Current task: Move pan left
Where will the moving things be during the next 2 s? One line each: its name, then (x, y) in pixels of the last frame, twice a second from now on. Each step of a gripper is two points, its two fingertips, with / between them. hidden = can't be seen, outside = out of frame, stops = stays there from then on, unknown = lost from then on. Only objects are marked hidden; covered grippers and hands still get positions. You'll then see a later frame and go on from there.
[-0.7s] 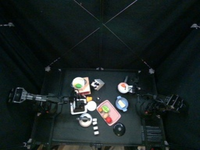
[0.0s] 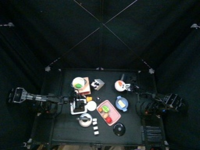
small white pan with dark handle: (120, 85) (117, 86) (113, 87) (112, 88) (112, 89)
orange-red toy food piece: (120, 83) (117, 86) (114, 90) (111, 91) (111, 91)
robot's right gripper: (125, 86)/(126, 86) (117, 88)/(118, 88) (116, 87)/(117, 87) (115, 87)/(118, 87) (115, 87)/(119, 87)

